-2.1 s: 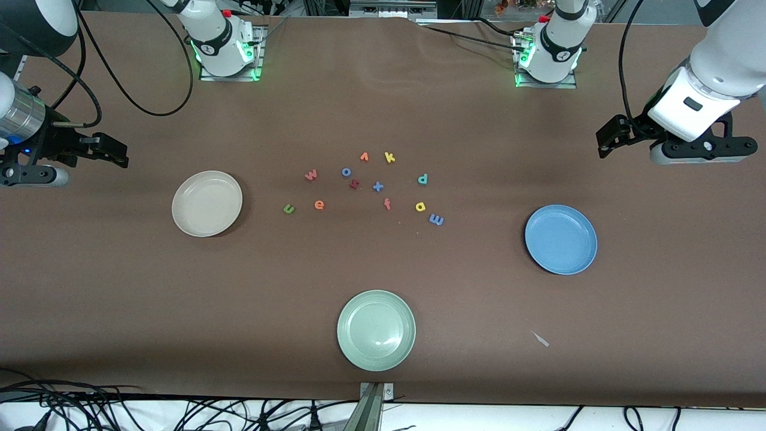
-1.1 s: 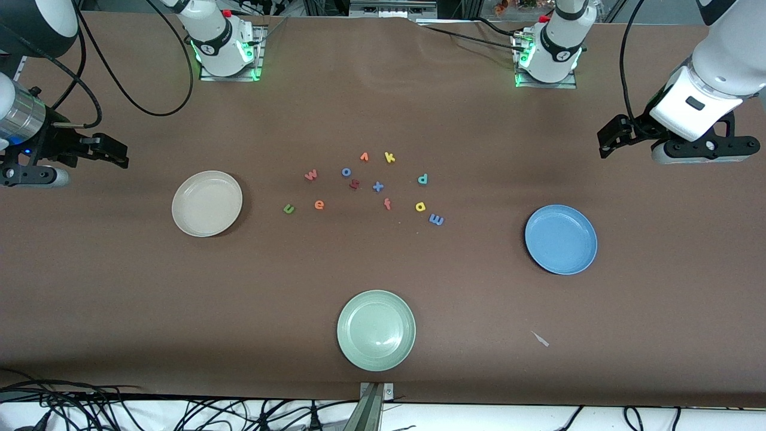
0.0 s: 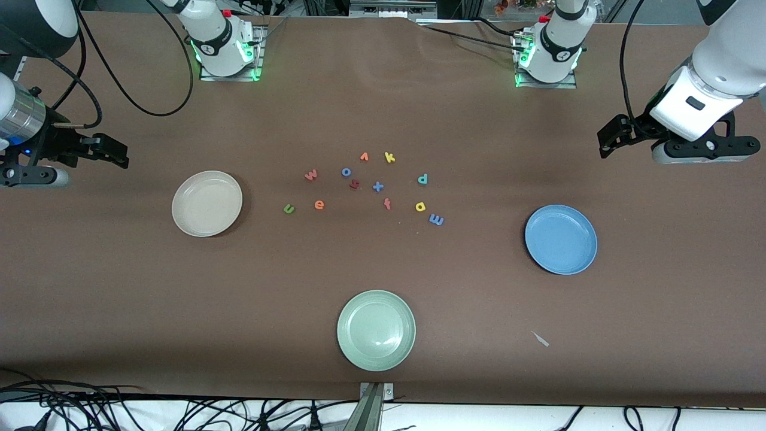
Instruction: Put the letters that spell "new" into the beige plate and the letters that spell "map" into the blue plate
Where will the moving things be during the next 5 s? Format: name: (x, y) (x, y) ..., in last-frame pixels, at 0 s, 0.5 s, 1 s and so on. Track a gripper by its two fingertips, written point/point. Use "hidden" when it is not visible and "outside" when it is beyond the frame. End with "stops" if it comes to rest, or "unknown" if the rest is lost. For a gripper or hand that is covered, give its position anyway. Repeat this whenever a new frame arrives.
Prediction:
robot's left gripper: (603, 153)/(651, 151) (603, 153)/(651, 151) (603, 153)/(651, 151) (603, 153)/(651, 151) (603, 153)/(651, 151) (598, 156)/(645, 154) (582, 162)/(628, 162) (583, 157)/(628, 157) (551, 173)/(593, 170) (483, 219)/(517, 203) (437, 235)/(460, 215)
robot's right gripper: (79, 163)/(125, 164) (79, 163)/(125, 164) (79, 163)/(126, 164) (79, 163)/(126, 164) (79, 163)/(126, 164) (80, 163)/(126, 163) (84, 162)/(130, 164) (147, 168)/(191, 165) (192, 184)/(232, 178) (228, 207)/(266, 203) (256, 219)/(288, 224)

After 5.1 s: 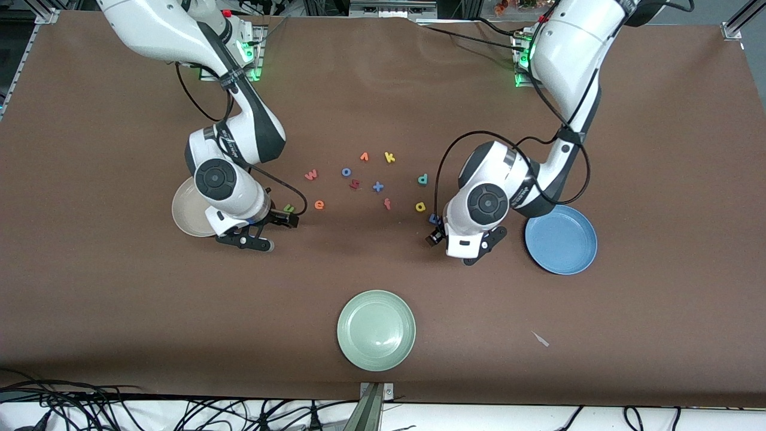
green letter n: (288, 208) (288, 208) (288, 208) (288, 208) (288, 208) (288, 208) hidden hidden (217, 192) (218, 194) (220, 199)
blue letter m: (436, 219) hidden hidden hidden hidden hidden hidden hidden (549, 239) stops
robot's left gripper: (435, 235)/(457, 216) (430, 233)/(448, 217) (426, 225)/(443, 210) (431, 223)/(440, 214) (435, 224)/(441, 218) (480, 230)/(488, 225) (538, 238)/(546, 235) (545, 239)/(556, 236) (500, 231)/(531, 226) (429, 213)/(460, 207) (403, 209)/(429, 203)
robot's right gripper: (257, 218)/(289, 225) (280, 209)/(307, 222) (278, 201)/(304, 215) (278, 201)/(299, 212) (280, 204)/(295, 212) (283, 205)/(293, 210) (285, 206)/(292, 210) (264, 202)/(273, 205) (210, 191)/(220, 192) (206, 191)/(216, 191) (206, 190)/(237, 192)

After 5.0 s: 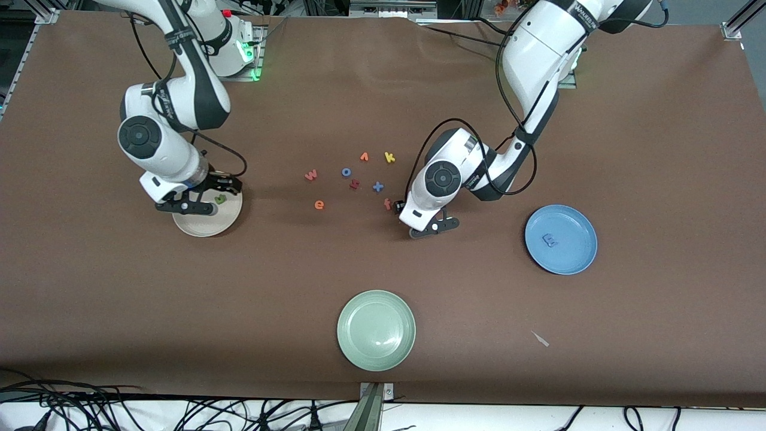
robot's left gripper: (403, 209)/(429, 203) (409, 209)/(425, 205) (417, 210)/(426, 208) (475, 225)/(485, 223) (536, 234)/(546, 234) (561, 236)/(570, 238) (550, 235)/(573, 240) (488, 215)/(520, 220) (428, 184)/(458, 190) (412, 175)/(439, 180) (410, 174)/(436, 179)
robot's right gripper: (205, 190)/(235, 192) (271, 192)/(302, 198) (299, 195)/(329, 200) (302, 198)/(331, 202) (305, 199)/(330, 203) (307, 201)/(330, 205) (309, 203)/(328, 206) (311, 205)/(325, 207) (313, 206)/(323, 207) (300, 207)/(309, 208) (257, 196)/(266, 195)

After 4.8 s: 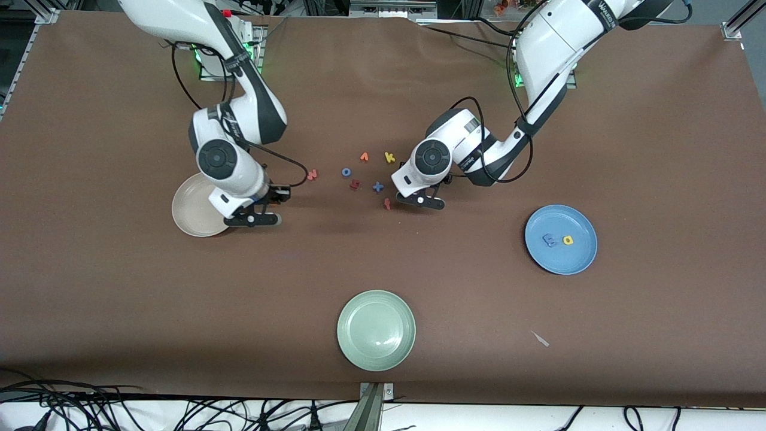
robot's left gripper: (410, 173)/(437, 179) (412, 175)/(433, 178) (418, 177)/(429, 179) (425, 178)/(434, 179) (475, 195)/(484, 198) (548, 224)/(558, 227) (551, 229)/(560, 232) (554, 228)/(565, 231) (549, 226)/(579, 236) (553, 221)/(590, 233) (578, 212)/(623, 224)
robot's right gripper: (269, 202)/(278, 202) (223, 188)/(233, 187) (209, 189)/(231, 187) (251, 176)/(282, 180) (272, 164)/(298, 181) (292, 161)/(312, 180) (299, 162)/(317, 182) (302, 164)/(319, 182) (306, 168)/(318, 181) (311, 174)/(316, 179) (306, 173)/(312, 178)

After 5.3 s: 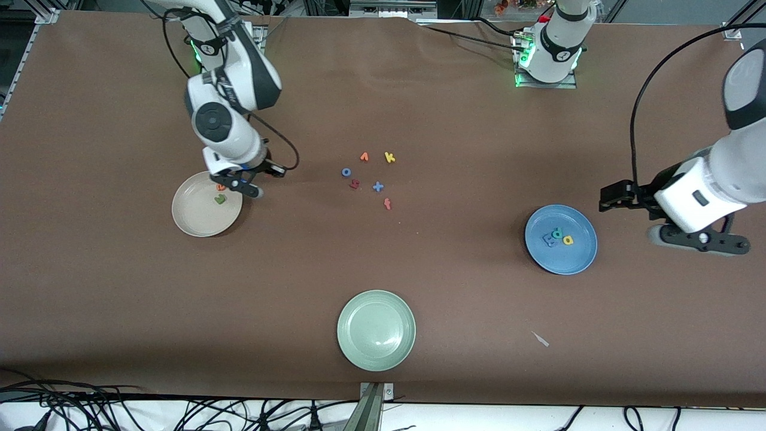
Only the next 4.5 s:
robot's left gripper: (602, 206)/(648, 213) (617, 199)/(663, 201) (604, 171)/(650, 174) (614, 172)/(661, 174) stops
robot's right gripper: (267, 171)/(275, 174) (226, 178)/(235, 180) (216, 187)/(234, 192) (194, 182)/(226, 191) (187, 171)/(224, 177) (154, 169)/(194, 168) (107, 154)/(151, 150) (88, 150)/(133, 150) (87, 157)/(133, 157) (90, 159)/(136, 160)

